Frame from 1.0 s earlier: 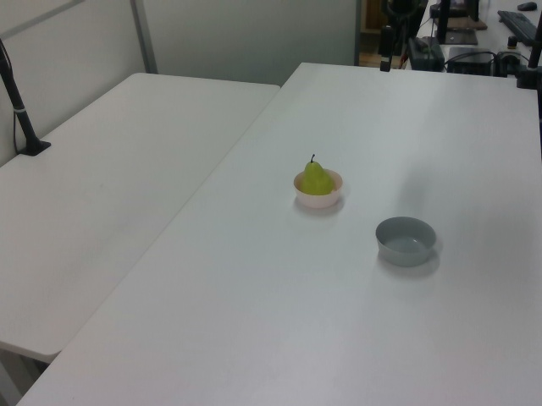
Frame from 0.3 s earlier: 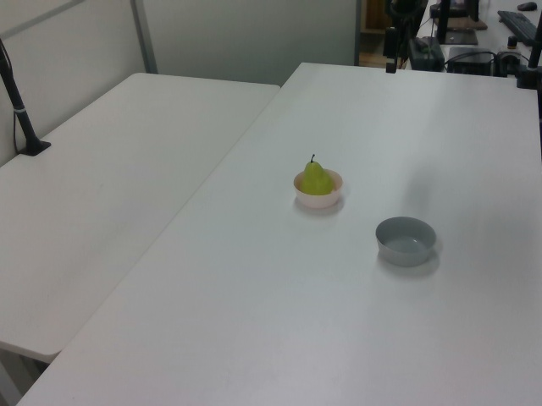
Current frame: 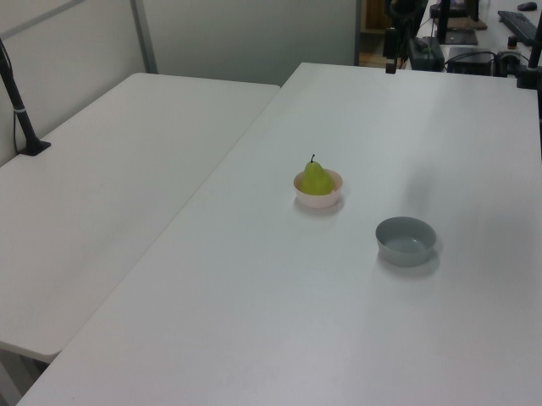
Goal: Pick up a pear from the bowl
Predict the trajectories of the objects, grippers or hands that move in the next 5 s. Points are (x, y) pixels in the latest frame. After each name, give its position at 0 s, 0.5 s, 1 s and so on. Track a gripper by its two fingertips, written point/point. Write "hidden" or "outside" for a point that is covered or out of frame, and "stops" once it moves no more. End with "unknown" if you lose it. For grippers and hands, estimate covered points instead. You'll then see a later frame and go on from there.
green pear: (317, 181) (317, 181) (317, 181) (317, 181) (317, 181) (316, 181) (307, 158) (313, 125) (337, 105) (356, 118) (358, 140)
gripper: (401, 58)/(391, 73) (365, 89)/(358, 107) (340, 107)/(332, 126) (331, 142)/(324, 164) (323, 159)/(317, 181) (319, 175)/(315, 194) (311, 161)/(307, 178) (315, 115)/(309, 131) (348, 89)/(341, 102) (362, 111)/(357, 125) (360, 136)/(357, 151)

